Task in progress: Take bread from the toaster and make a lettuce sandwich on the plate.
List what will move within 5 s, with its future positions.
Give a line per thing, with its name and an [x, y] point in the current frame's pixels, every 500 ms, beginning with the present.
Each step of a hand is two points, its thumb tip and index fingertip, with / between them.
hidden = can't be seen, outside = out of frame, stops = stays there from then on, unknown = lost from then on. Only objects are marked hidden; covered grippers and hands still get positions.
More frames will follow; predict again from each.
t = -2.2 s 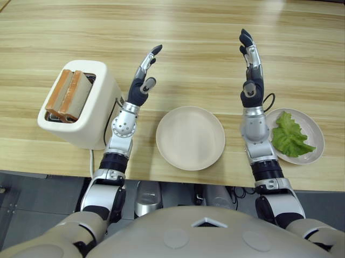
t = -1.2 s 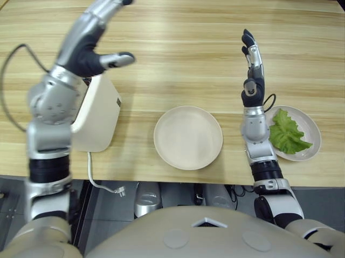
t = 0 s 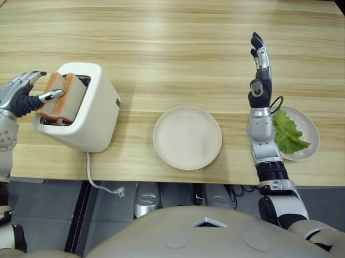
bread slice: [54, 98] [53, 98] [55, 96] [63, 85] [28, 32] [143, 68] [187, 131] [189, 136] [191, 141] [192, 145] [192, 145]
bread slice: [72, 99] [72, 99] [71, 99] [80, 96] [80, 96] [82, 94] [77, 98] stops
green lettuce leaf: [287, 134] [287, 134] [287, 134] [289, 136] [289, 136] [291, 137] [287, 132] [289, 131] [292, 129] [293, 125] [272, 113]
small glossy beige dish: [289, 133] [289, 133] [289, 134] [292, 135] [292, 135] [293, 137] [289, 133] [294, 130] [298, 126] [301, 124] [300, 124]
left robot hand: [64, 92]/[46, 73] [61, 93]/[44, 74] [59, 90]/[47, 65] [66, 74]/[59, 63] [9, 5]/[16, 0] [141, 42]/[140, 31] [194, 115]/[195, 108] [192, 114]/[199, 102] [189, 113]/[203, 97] [183, 109]/[203, 88] [164, 91]/[188, 65]
right robot hand: [256, 84]/[254, 32] [256, 85]/[254, 35] [255, 87]/[252, 37] [251, 88]/[249, 38] [253, 90]/[252, 25] [279, 119]/[288, 75] [282, 150]/[290, 120] [288, 146]/[292, 123] [293, 141]/[294, 126] [297, 133]/[295, 123] [278, 118]/[277, 106]

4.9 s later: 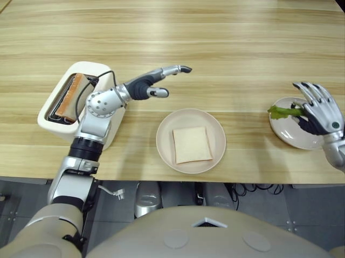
bread slice: [192, 145] [192, 145] [192, 145] [192, 146] [191, 147] [190, 147] [194, 154] [196, 170] stops
green lettuce leaf: [287, 112] [211, 117] [187, 143] [187, 143] [187, 143] [188, 144] [192, 148] [191, 151] [189, 154] stops
large beige plate: [191, 141] [191, 141] [191, 141] [190, 142] [189, 142] [189, 143] [193, 150] [196, 165] stops
left robot hand: [168, 94]/[191, 70] [147, 81]/[177, 44] [136, 83]/[168, 37] [135, 83]/[167, 37] [134, 83]/[165, 37] [134, 83]/[164, 37] [133, 83]/[164, 37] [133, 83]/[164, 37] [132, 82]/[162, 37] [133, 84]/[145, 40] [112, 91]/[110, 55]
right robot hand: [292, 117]/[293, 105] [220, 121]/[214, 109] [193, 145]/[186, 138] [193, 144]/[186, 137] [194, 143]/[186, 137] [194, 142]/[185, 136] [201, 150]/[187, 136] [202, 166]/[184, 128] [202, 166]/[184, 128] [206, 161]/[190, 129] [212, 157]/[197, 123]

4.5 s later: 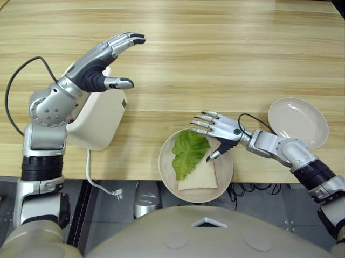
bread slice: [196, 170] [196, 170] [196, 170] [196, 170] [196, 170] [196, 170] [196, 170] [196, 170] [197, 168] [200, 166] [204, 165]
bread slice: [74, 98] [74, 98] [74, 98] [73, 97] [73, 90] [122, 108] [171, 127] [191, 148] [192, 153] [194, 153] [197, 153]
large beige plate: [196, 165] [196, 165] [196, 165] [196, 165] [196, 165] [196, 165] [196, 165] [197, 165] [197, 165] [200, 163] [203, 161]
small glossy beige dish: [298, 123] [298, 123] [298, 123] [298, 123] [298, 124] [299, 124] [300, 124] [300, 124] [301, 124] [302, 126] [303, 128]
left robot hand: [133, 84]/[145, 40] [112, 91]/[110, 55] [91, 98]/[74, 70] [78, 101]/[69, 75] [76, 85]/[67, 73] [123, 99]/[119, 87] [170, 112]/[170, 102] [190, 131]/[191, 123] [191, 137]/[192, 130] [190, 132]/[192, 121] [189, 125]/[193, 108]
right robot hand: [206, 161]/[190, 129] [212, 157]/[197, 123] [217, 152]/[204, 118] [218, 149]/[208, 115] [217, 148]/[206, 113] [220, 146]/[210, 111] [223, 143]/[213, 110] [228, 141]/[220, 106] [230, 137]/[220, 96] [227, 146]/[215, 104] [225, 164]/[208, 127]

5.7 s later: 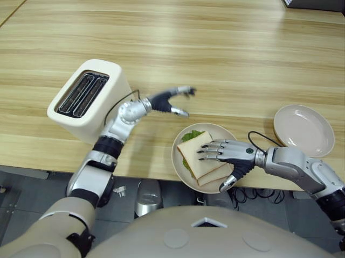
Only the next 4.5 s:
bread slice: [210, 163] [210, 163] [210, 163] [209, 163] [207, 158] [202, 135] [197, 112] [192, 88] [195, 80] [195, 80]
bread slice: [202, 154] [203, 154] [203, 154] [202, 154] [200, 149] [195, 126] [189, 104] [184, 80] [188, 71] [187, 71]
green lettuce leaf: [195, 152] [195, 152] [195, 152] [194, 152] [193, 147] [188, 127] [183, 106] [178, 83] [183, 75] [182, 75]
large beige plate: [208, 159] [208, 159] [208, 159] [207, 159] [205, 154] [199, 131] [194, 108] [188, 84] [192, 76] [191, 76]
left robot hand: [188, 115]/[196, 89] [171, 114]/[178, 91] [160, 142]/[167, 128] [156, 178]/[163, 177] [164, 175]/[169, 174] [169, 156]/[173, 155] [175, 138]/[178, 136] [181, 114]/[183, 112] [161, 96]/[167, 72] [140, 82]/[150, 59]
right robot hand: [220, 190]/[199, 159] [224, 178]/[205, 148] [237, 188]/[221, 168] [250, 208]/[238, 199] [242, 202]/[231, 193] [229, 172]/[221, 165] [217, 143]/[211, 137] [207, 115]/[203, 110] [199, 108]/[200, 75] [236, 103]/[252, 30]

